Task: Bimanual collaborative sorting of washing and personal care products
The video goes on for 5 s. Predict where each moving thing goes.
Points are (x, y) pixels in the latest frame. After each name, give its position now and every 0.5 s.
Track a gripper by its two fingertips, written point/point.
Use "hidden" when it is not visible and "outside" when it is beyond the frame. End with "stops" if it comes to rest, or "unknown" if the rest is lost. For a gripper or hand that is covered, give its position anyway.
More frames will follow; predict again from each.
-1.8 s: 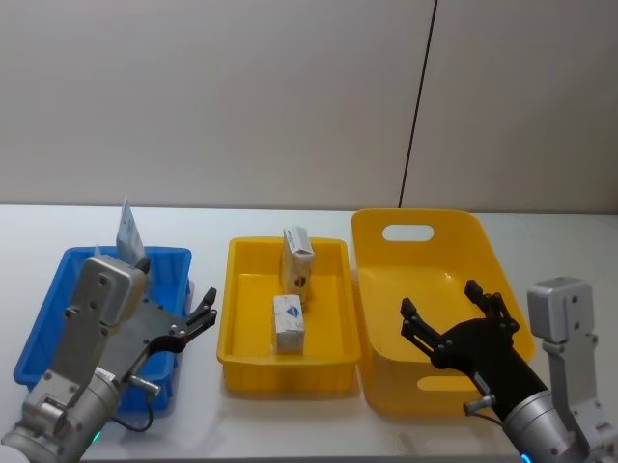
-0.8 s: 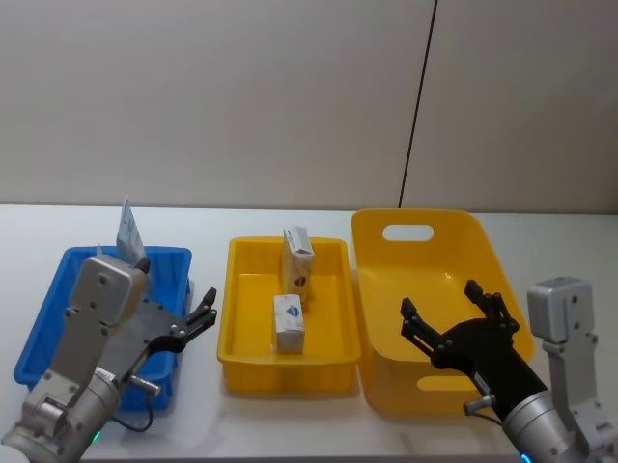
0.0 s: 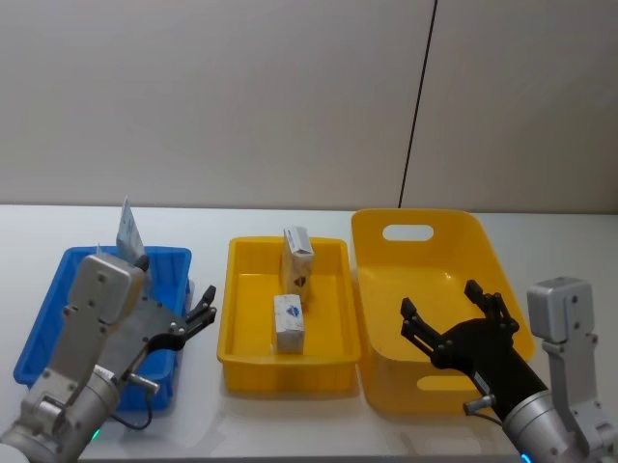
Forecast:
light blue and white tube with red logo: (112, 316) (112, 316) (112, 316) (112, 316) (112, 316) (112, 316) (117, 311) (126, 275) (141, 235) (181, 210) (220, 184)
robot's left gripper: (148, 260)/(211, 291) (121, 245)/(186, 275) (85, 247)/(151, 270) (67, 259)/(132, 275) (72, 275)/(135, 285) (90, 292)/(137, 296) (106, 300)/(128, 301) (115, 275)/(132, 277) (132, 215)/(149, 220) (170, 181)/(186, 189) (224, 174)/(238, 184)

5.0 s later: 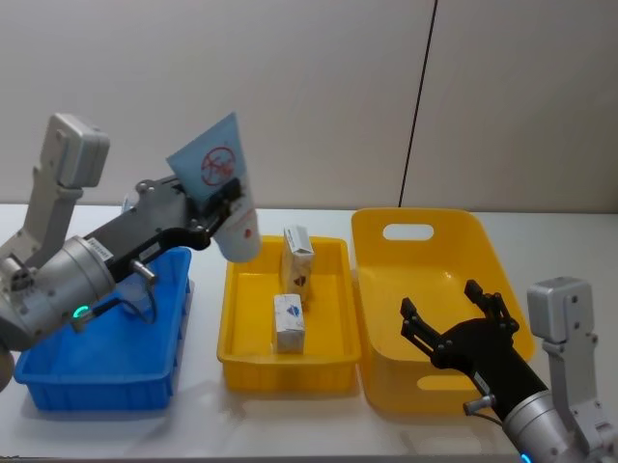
light blue and white tube with red logo: (220, 184) (265, 191) (288, 195) (295, 197) (297, 198) (297, 198) (297, 198) (297, 198) (294, 198) (297, 200) (354, 191)
robot's left gripper: (224, 174)/(238, 184) (278, 181)/(289, 193) (296, 184)/(307, 196) (302, 185)/(312, 198) (303, 185)/(314, 198) (304, 185)/(314, 198) (304, 185)/(314, 198) (304, 185)/(314, 198) (302, 180)/(320, 202) (293, 169)/(329, 214) (291, 168)/(330, 216)
robot's right gripper: (405, 302)/(467, 283) (403, 302)/(465, 283) (374, 302)/(434, 274) (345, 302)/(402, 264) (332, 292)/(387, 248) (319, 274)/(372, 227) (303, 261)/(353, 214) (285, 254)/(327, 211) (273, 243)/(295, 218) (282, 233)/(295, 220) (328, 216)/(339, 208)

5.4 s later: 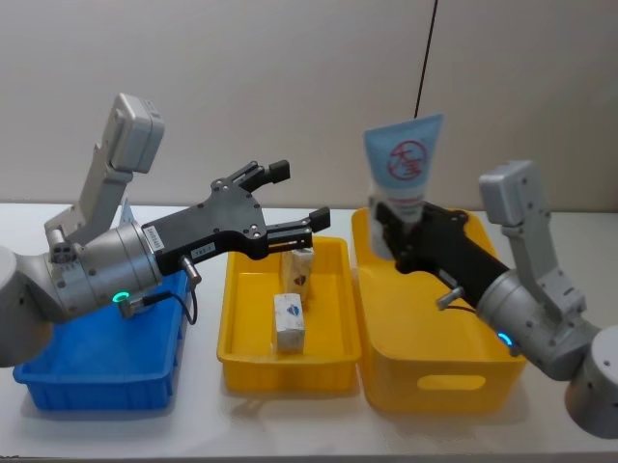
light blue and white tube with red logo: (399, 184) (453, 205) (464, 244) (463, 330) (461, 326) stops
robot's left gripper: (291, 168)/(330, 216) (291, 168)/(330, 216) (291, 168)/(330, 216) (291, 168)/(330, 216) (291, 169)/(330, 216) (273, 187)/(316, 231) (242, 211)/(291, 251) (206, 233)/(261, 269) (168, 253)/(228, 286) (150, 263)/(212, 294) (150, 263)/(212, 294)
robot's right gripper: (383, 206)/(394, 199) (435, 224)/(446, 220) (438, 244)/(471, 233) (433, 252)/(486, 235) (434, 254)/(487, 237) (424, 267)/(479, 250) (412, 287)/(470, 268) (405, 301)/(467, 282) (405, 302)/(467, 283) (404, 302)/(466, 283) (390, 301)/(451, 282)

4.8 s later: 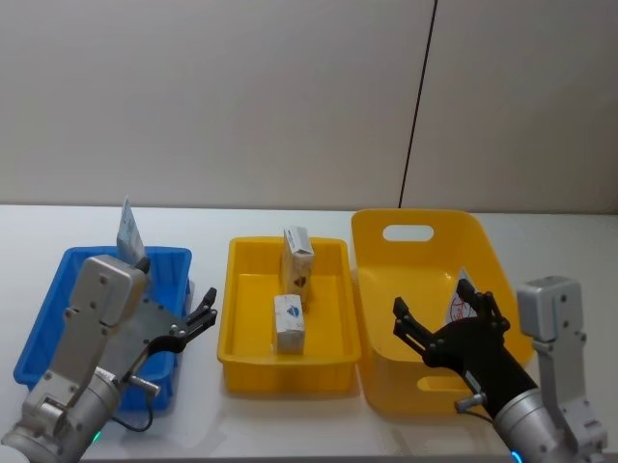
white soap box with blue logo: (289, 325) (289, 325) (289, 325) (289, 325) (289, 325) (289, 325) (289, 325) (287, 326) (287, 322) (303, 292) (341, 245)
robot's right gripper: (397, 301)/(459, 282) (373, 301)/(432, 283) (339, 300)/(397, 283) (308, 301)/(365, 284) (290, 309)/(346, 294) (274, 315)/(329, 302) (266, 317)/(320, 305) (271, 317)/(304, 311) (278, 314)/(296, 310) (293, 283)/(312, 279) (334, 230)/(354, 227)

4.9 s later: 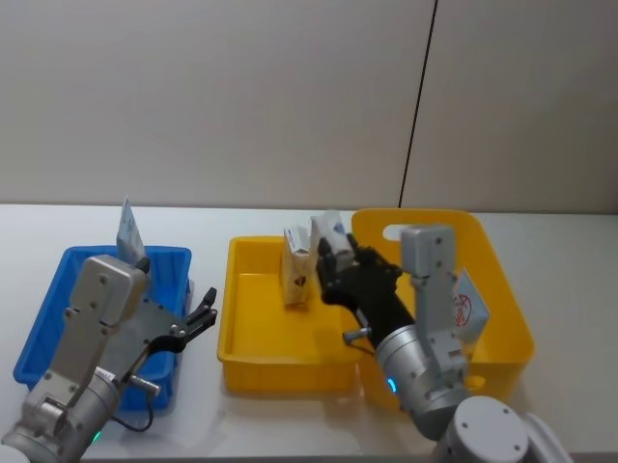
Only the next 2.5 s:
white soap box with blue logo: (331, 251) (382, 223) (411, 239) (404, 260) (397, 280) (391, 296)
robot's right gripper: (324, 240)/(345, 236) (375, 208)/(397, 205) (404, 223)/(426, 221) (406, 239)/(432, 236) (392, 245)/(446, 239) (389, 248)/(450, 241)

